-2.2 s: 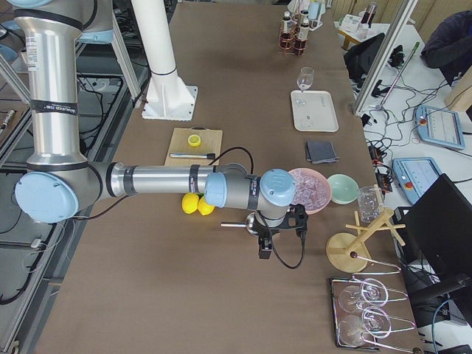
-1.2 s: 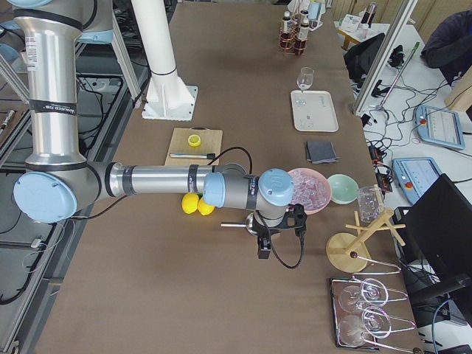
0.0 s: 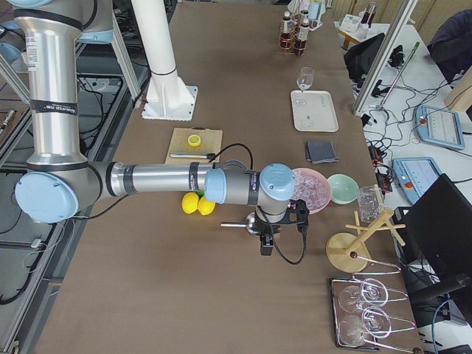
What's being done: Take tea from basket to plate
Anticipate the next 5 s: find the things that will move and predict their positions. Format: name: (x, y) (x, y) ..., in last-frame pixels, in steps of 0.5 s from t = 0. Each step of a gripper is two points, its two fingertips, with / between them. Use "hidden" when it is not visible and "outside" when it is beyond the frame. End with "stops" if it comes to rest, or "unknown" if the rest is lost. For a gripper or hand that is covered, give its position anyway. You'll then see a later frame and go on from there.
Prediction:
robot's left gripper: outside outside outside outside outside outside outside (295, 0)/outside (295, 1)/outside (296, 1)/(300, 1) outside

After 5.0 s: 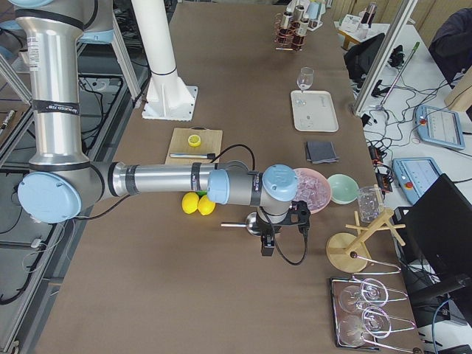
copper wire bottle basket: (291, 31) (287, 36) (283, 42) (278, 48) (270, 58) (261, 69) (253, 79) (254, 82) (254, 85) stops
tea bottle with white cap: (300, 33) (296, 38) (293, 44) (289, 49) (280, 61) (271, 74) (263, 85) (264, 88) (265, 91) stops
robot's left gripper: outside outside outside (281, 9)/(286, 9) (272, 19)/(276, 19) (258, 38)/(262, 39) (257, 45)/(262, 45) (260, 50)/(265, 50) (260, 52)/(264, 52) stops
robot's right gripper: (264, 225)/(265, 251) (264, 225)/(265, 251) (264, 224)/(265, 250) (264, 224)/(265, 250) (264, 224)/(265, 250) (263, 225)/(264, 251) (261, 226)/(263, 252) (261, 222)/(267, 248) (262, 218)/(270, 244) (265, 197)/(280, 217) (267, 162)/(286, 177)

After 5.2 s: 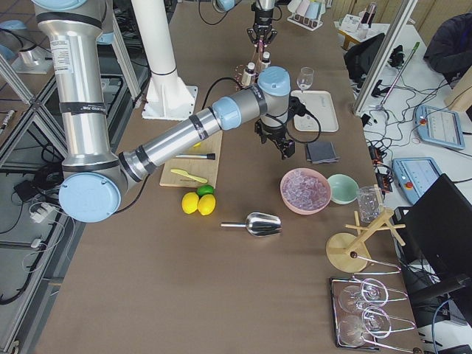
robot's right gripper: (265, 144)/(283, 158) (259, 117)/(274, 131) (257, 102)/(274, 114) (261, 88)/(278, 99) (260, 80)/(276, 89) (258, 74)/(273, 82) (257, 71)/(272, 79) (257, 72)/(272, 80) (256, 72)/(270, 79) stops

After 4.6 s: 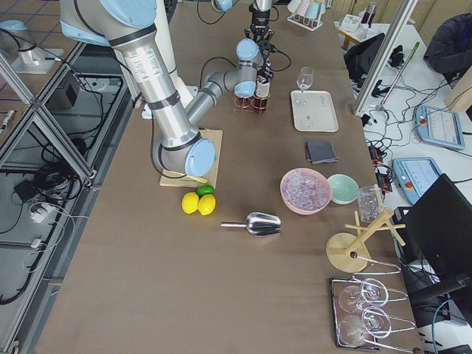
tea bottle with white cap: (261, 94) (261, 94) (260, 94) (260, 94) (260, 91) (261, 88) (269, 79) (278, 73) (289, 70) (306, 75) (318, 81)
robot's right gripper: (257, 74)/(268, 79) (259, 75)/(267, 79) (261, 76)/(266, 79) (260, 76)/(265, 79) (258, 71)/(263, 74) (262, 67)/(268, 70) (269, 62)/(275, 65) (277, 52)/(283, 55) (289, 46)/(296, 49) (312, 51)/(318, 55) (325, 60)/(331, 64)

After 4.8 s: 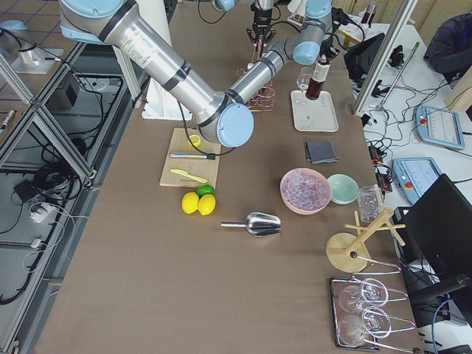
copper wire bottle basket: (256, 88) (264, 71) (272, 53) (278, 39) (282, 28) (287, 17) (292, 20) (296, 24) (297, 28) stops
tea bottle with white cap: (318, 79) (320, 86) (322, 92) (322, 97) (321, 100) (321, 104) stops
robot's left gripper: (256, 51)/(260, 51) (269, 29)/(273, 29) (276, 4)/(281, 4) outside outside outside outside outside outside outside outside
robot's right gripper: (322, 56)/(328, 60) (329, 67)/(335, 71) (326, 75)/(331, 79) (324, 81)/(329, 84) (323, 84)/(329, 87) (323, 86)/(328, 89) (322, 86)/(327, 90) (321, 86)/(326, 90) (318, 83)/(327, 89) (315, 78)/(329, 88) (310, 75)/(324, 86)

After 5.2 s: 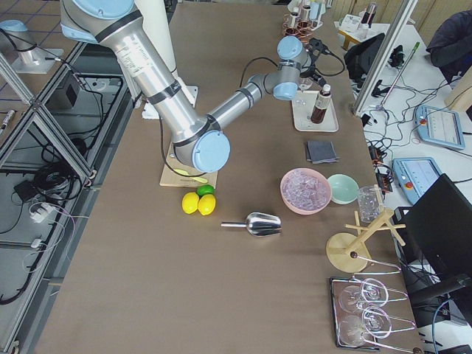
robot's right gripper: (305, 73)/(319, 84) (297, 80)/(312, 94) (281, 119)/(293, 136) (277, 151)/(284, 171) (269, 189)/(275, 212) (268, 208)/(271, 233) (268, 213)/(270, 238) (268, 213)/(271, 238) (268, 213)/(270, 238) (266, 215)/(269, 241) (265, 217)/(268, 242)

